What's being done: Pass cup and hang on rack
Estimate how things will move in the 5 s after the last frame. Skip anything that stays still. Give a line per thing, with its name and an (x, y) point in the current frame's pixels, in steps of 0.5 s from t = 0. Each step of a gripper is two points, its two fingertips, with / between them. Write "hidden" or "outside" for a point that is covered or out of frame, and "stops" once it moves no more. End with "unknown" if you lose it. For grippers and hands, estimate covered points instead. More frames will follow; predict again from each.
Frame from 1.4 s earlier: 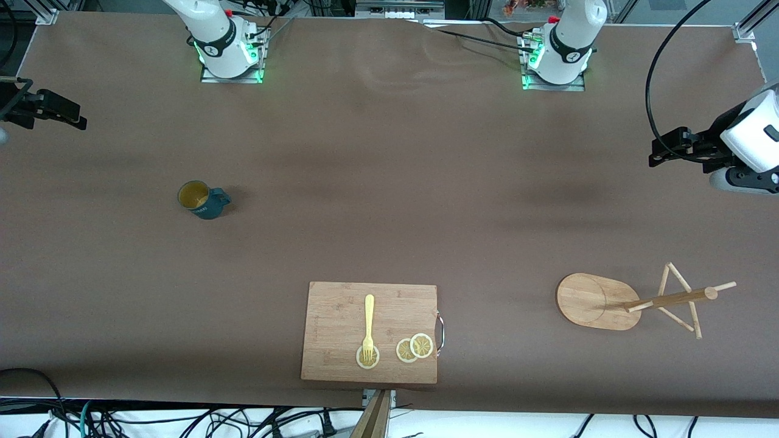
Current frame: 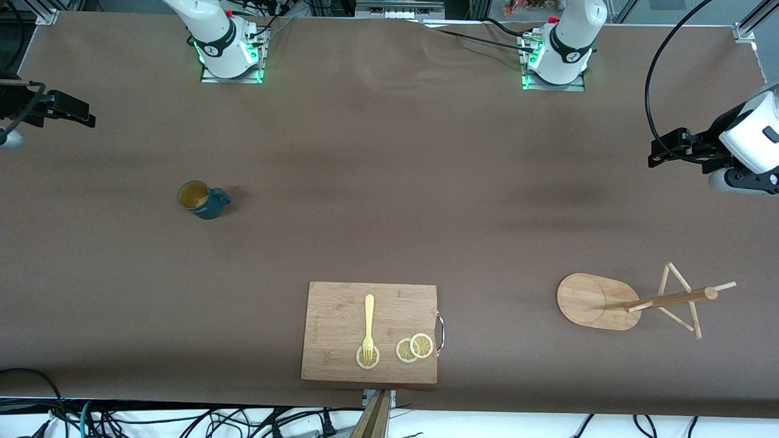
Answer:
teal mug with yellow interior: (203, 200) (203, 200) (203, 200) (203, 200) (203, 200) (203, 199) (203, 198) (224, 194) (282, 187) (340, 179) (396, 193)
robot's right gripper: (44, 122)/(92, 122) (62, 131)/(108, 131) (77, 148)/(120, 147) (132, 178)/(169, 176) (159, 193)/(193, 190) (170, 198)/(197, 195) (182, 199)/(184, 199) (173, 196)/(175, 196) (196, 184)/(198, 184) (315, 175)/(317, 175) (382, 192)/(384, 192)

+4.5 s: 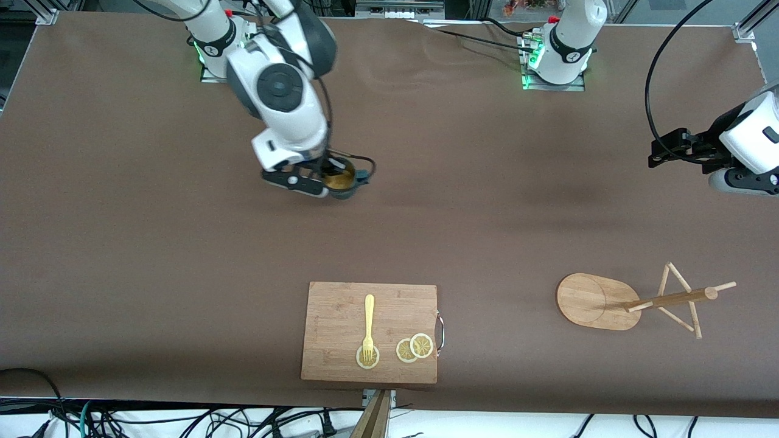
teal mug with yellow interior: (343, 179) (399, 194) (423, 202) stops
robot's left gripper: (652, 162)/(701, 167) (652, 162)/(701, 167) (651, 162)/(700, 168) (628, 163)/(676, 171) (617, 161)/(660, 183) (594, 147)/(614, 186) (551, 165)/(552, 203) (515, 174)/(515, 210) (486, 177)/(489, 210) (468, 180)/(473, 210) (452, 181)/(460, 210)
robot's right gripper: (320, 175)/(322, 176) (384, 192)/(386, 193) (408, 199)/(410, 199) (410, 197)/(422, 201) (378, 189)/(410, 202) (303, 184)/(341, 197) (196, 173)/(242, 179) (101, 173)/(149, 168) (67, 168)/(113, 162) (46, 153)/(94, 149) (47, 151)/(94, 146)

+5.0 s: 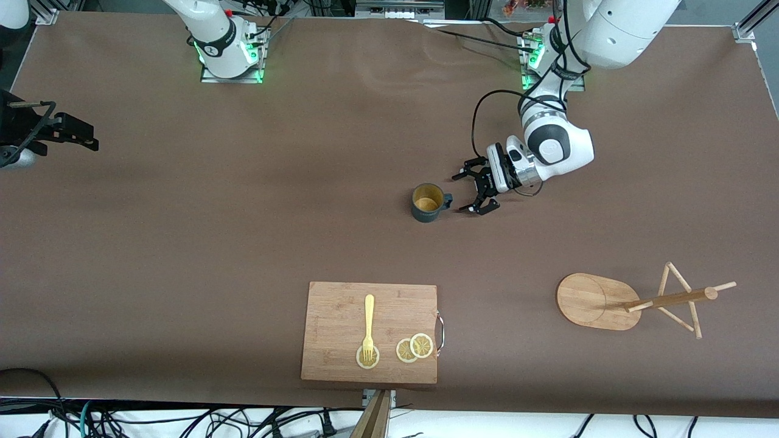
teal mug with yellow interior: (428, 202) (428, 202) (428, 202) (426, 202) (436, 211) (456, 226) (513, 226) (570, 225) (621, 227) (648, 238) (659, 257)
robot's left gripper: (452, 181)/(460, 210) (445, 182)/(453, 210) (439, 184)/(446, 212) (436, 190)/(439, 207) (440, 200)/(442, 207) (460, 211)/(464, 218) (525, 204)/(526, 210) (591, 195)/(588, 198) (625, 197)/(619, 198) (655, 210)/(647, 210) (663, 229)/(655, 230)

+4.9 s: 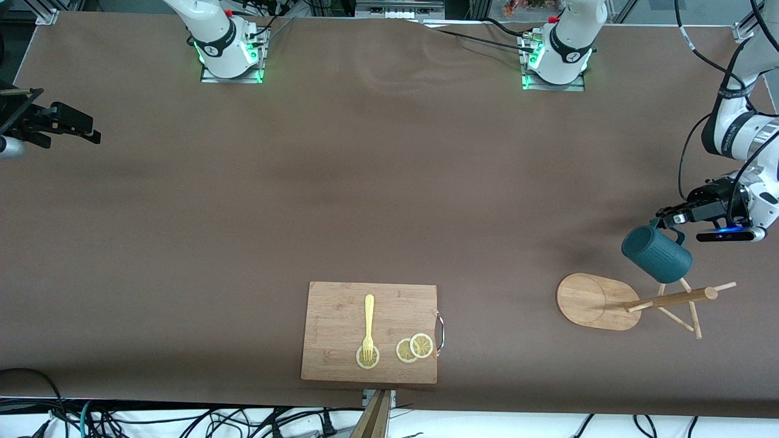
teal mug with yellow interior: (657, 253) (663, 265) (663, 270) stops
robot's left gripper: (662, 224)/(653, 225) (668, 238)/(658, 238) (668, 241)/(658, 242) (670, 244)/(661, 244) (680, 244)/(660, 246) (676, 225)/(641, 230) (657, 194)/(631, 199) (657, 165)/(639, 174) (634, 139)/(645, 152) (633, 151)/(668, 167) (648, 149)/(695, 158)

